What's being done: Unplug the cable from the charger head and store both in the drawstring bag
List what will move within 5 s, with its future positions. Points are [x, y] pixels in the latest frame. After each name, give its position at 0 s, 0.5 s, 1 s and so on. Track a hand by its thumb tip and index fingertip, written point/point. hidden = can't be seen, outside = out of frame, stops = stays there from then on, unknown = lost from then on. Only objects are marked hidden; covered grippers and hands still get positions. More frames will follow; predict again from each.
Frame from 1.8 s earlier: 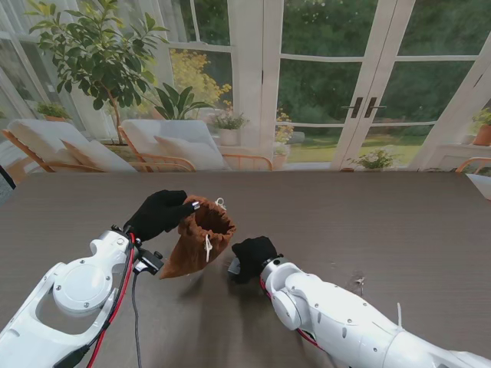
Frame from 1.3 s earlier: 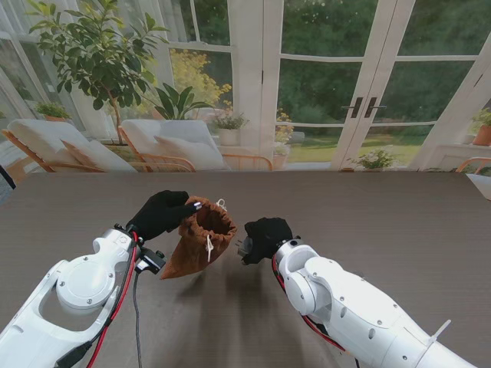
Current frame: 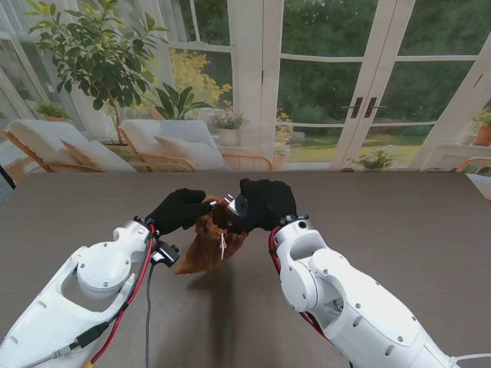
brown drawstring bag: [211, 238] [209, 236] [207, 235] [208, 239] [212, 242] [210, 244] [209, 243] [215, 244] [212, 248] [205, 252] [205, 254]
grey charger head: [239, 205] [228, 215] [226, 220] [227, 222] [228, 226] [226, 228] [226, 230] hidden hidden hidden hidden
left hand: [215, 204]/[206, 200] [216, 203]/[208, 199] [220, 206]/[212, 202] [223, 212]/[214, 206] [226, 213]/[217, 207] [227, 215]/[219, 208] [229, 218]/[220, 209] stops
right hand: [232, 222]/[242, 189] [222, 229]/[233, 199] [221, 233]/[231, 205] [222, 234]/[232, 208] [222, 237]/[232, 211] [220, 238]/[230, 215] [220, 238]/[231, 216] [223, 235]/[233, 215] [223, 235]/[232, 216] [221, 241]/[230, 221] [220, 242]/[230, 223]

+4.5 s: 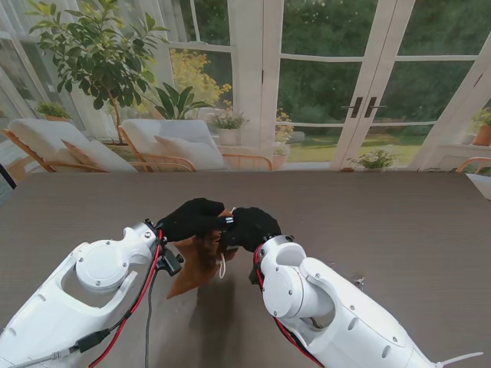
left hand: [232, 220]/[224, 211] [230, 221]/[222, 212] [229, 222]/[221, 213] [228, 222]/[219, 213] [226, 223]/[218, 214] [226, 222]/[217, 214] [228, 224]/[219, 215] [223, 223]/[215, 214] [218, 222]/[211, 213] [215, 223]/[208, 213] [214, 224]/[209, 214]
right hand: [221, 241]/[230, 222] [220, 242]/[230, 223] [222, 239]/[231, 223] [222, 237]/[231, 222] [222, 240]/[229, 224] [234, 254]/[228, 225] [222, 242]/[223, 225] [228, 228]/[231, 216] [234, 214]/[239, 207] [241, 220]/[243, 204] [241, 227]/[239, 211]

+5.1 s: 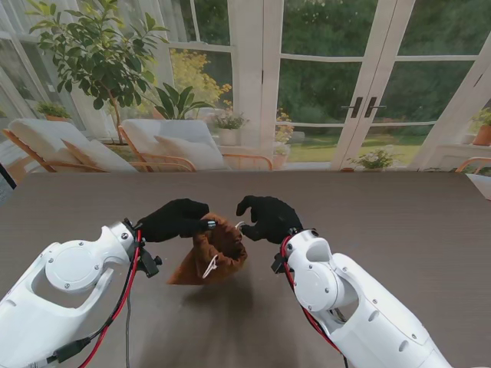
brown drawstring bag: [212, 253] [212, 254] [214, 254] [216, 254] [214, 254] [216, 251] [217, 249] [220, 244] [225, 240] [230, 236] [231, 236]
left hand: [214, 224]/[209, 214] [215, 224]/[209, 215] [216, 225]/[210, 216] [218, 225]/[212, 216] [216, 227]/[210, 217] [213, 229]/[207, 219] [212, 228]/[205, 219] [212, 224]/[205, 216] [210, 222]/[206, 214] [208, 219]/[208, 213] [203, 222]/[199, 218]
right hand: [241, 228]/[238, 213] [238, 225]/[235, 221] [243, 219]/[244, 213] [247, 215]/[249, 208] [245, 212]/[247, 204] [251, 200]/[253, 192] [254, 198]/[255, 190] [256, 193]/[256, 186] [253, 190]/[253, 182] [250, 187]/[250, 178] [248, 185]/[248, 177]

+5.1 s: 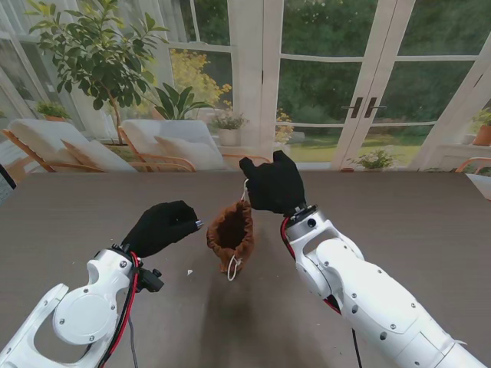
left hand: [202, 223]/[196, 219] [214, 257]/[202, 254] [225, 268]/[213, 263] [239, 271]/[226, 262] [235, 268]/[226, 260] [230, 266]/[226, 258] [226, 264]/[226, 256] [227, 264]/[226, 257] [224, 261]/[224, 254] [217, 251]/[216, 245] [211, 241]/[208, 237]

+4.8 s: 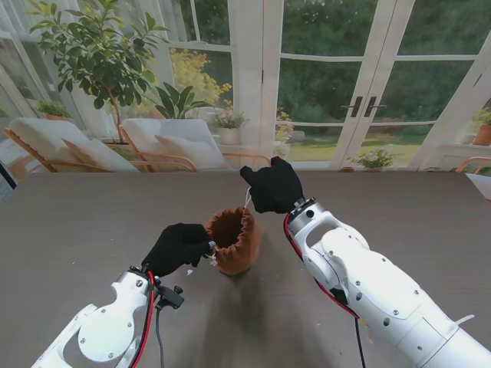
brown drawstring bag: [234, 241] [236, 243] [236, 245] [231, 250] [229, 253] [229, 250] [230, 249] [233, 250] [228, 247] [233, 250] [229, 249]
left hand: [213, 245]/[211, 240] [206, 236]/[204, 232] [205, 233]/[202, 229] [199, 233]/[197, 229] [190, 233]/[188, 229] [181, 235]/[178, 230] [172, 237]/[170, 232] [165, 238]/[163, 232] [160, 239]/[158, 233] [160, 239]/[157, 233] [169, 238]/[168, 232]
right hand: [251, 192]/[249, 183] [252, 193]/[249, 186] [256, 194]/[252, 186] [263, 195]/[257, 188] [267, 195]/[261, 187] [271, 195]/[264, 187] [274, 195]/[267, 187] [276, 195]/[270, 187] [278, 195]/[272, 188] [281, 197]/[274, 189] [283, 201]/[276, 192]

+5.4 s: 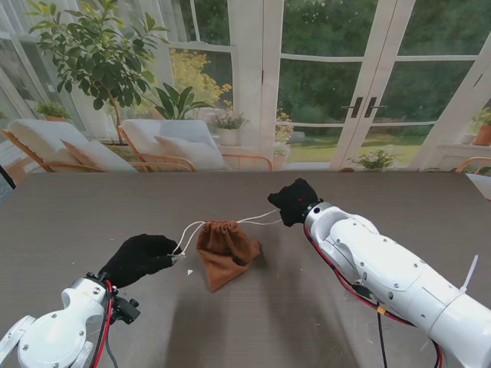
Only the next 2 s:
left hand: [176, 258]/[180, 250] [177, 266]/[177, 238] [179, 261]/[178, 229] [188, 254]/[187, 217] [193, 250]/[193, 211]
right hand: [281, 215]/[272, 202] [275, 223]/[270, 201] [274, 220]/[278, 199] [289, 226]/[291, 207] [297, 230]/[298, 212]

